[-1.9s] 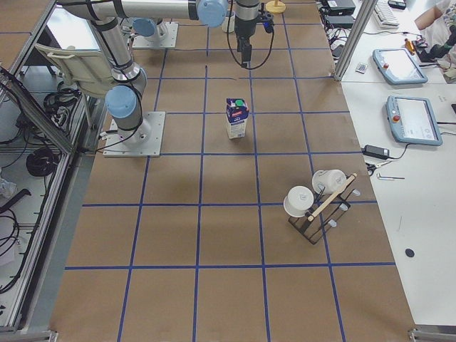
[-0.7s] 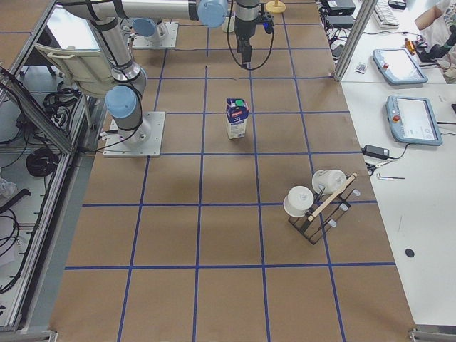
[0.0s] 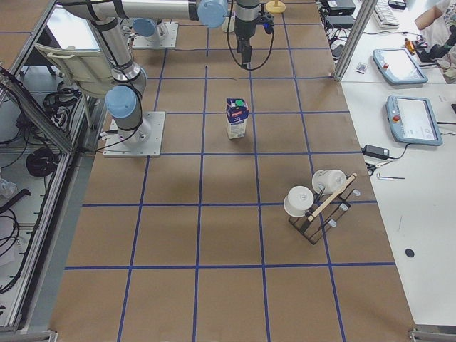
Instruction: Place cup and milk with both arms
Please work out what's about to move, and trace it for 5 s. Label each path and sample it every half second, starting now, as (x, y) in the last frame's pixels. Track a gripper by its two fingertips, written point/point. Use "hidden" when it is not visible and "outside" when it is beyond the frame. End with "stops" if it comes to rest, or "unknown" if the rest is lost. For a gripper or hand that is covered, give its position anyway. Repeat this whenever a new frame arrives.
white cup: (228, 23) (228, 23) hidden hidden hidden hidden (228, 23) (228, 22) (230, 20) (236, 18) (243, 16)
left gripper: (246, 68)/(246, 63) (246, 68)/(246, 63) (246, 72)/(247, 67) (248, 81)/(248, 75) (249, 89)/(249, 83) (244, 98)/(245, 92) (240, 106)/(240, 100) (240, 109)/(240, 102) stops
right gripper: outside outside outside outside outside outside outside outside (229, 13)/(232, 13) (234, 10)/(237, 10) (239, 8)/(242, 8)

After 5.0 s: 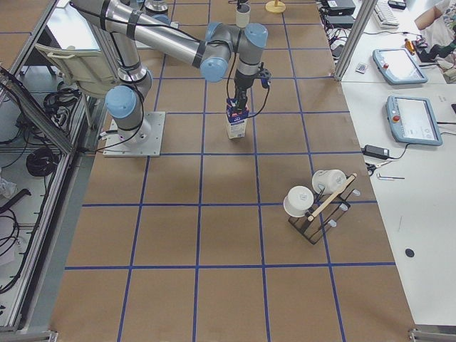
blue and white milk carton: (237, 118) (237, 118) (242, 117) (248, 115) (252, 114) (255, 112) (258, 111) (266, 102) (276, 90) (282, 82) (284, 79)
white cup: (243, 16) (254, 24) (266, 36) (278, 48) (283, 58) (281, 65) (279, 72) stops
left gripper: (239, 111)/(239, 105) (239, 111)/(239, 105) (244, 108)/(244, 103) (250, 105)/(250, 101) (254, 103)/(254, 99) (257, 101)/(257, 97) (261, 100)/(261, 95) (269, 91)/(269, 86) (279, 79)/(279, 74) (285, 71)/(285, 67) (286, 68)/(286, 64)
right gripper: (239, 8)/(242, 8) (249, 16)/(252, 16) (260, 28)/(264, 28) (273, 40)/(277, 40) (277, 49)/(282, 49) (276, 56)/(281, 56) (275, 63)/(280, 63) outside outside outside outside

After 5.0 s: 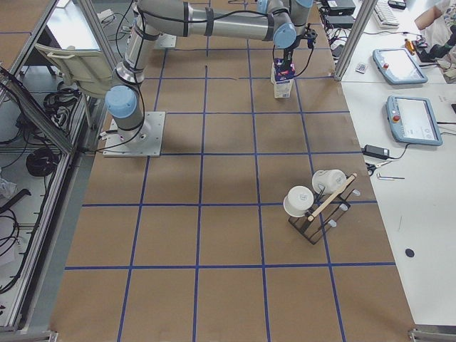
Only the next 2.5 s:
left gripper: (286, 68)/(286, 64) (288, 69)/(288, 64) (288, 67)/(288, 62) (287, 64)/(287, 60) (287, 62)/(287, 57) (268, 66)/(269, 61)

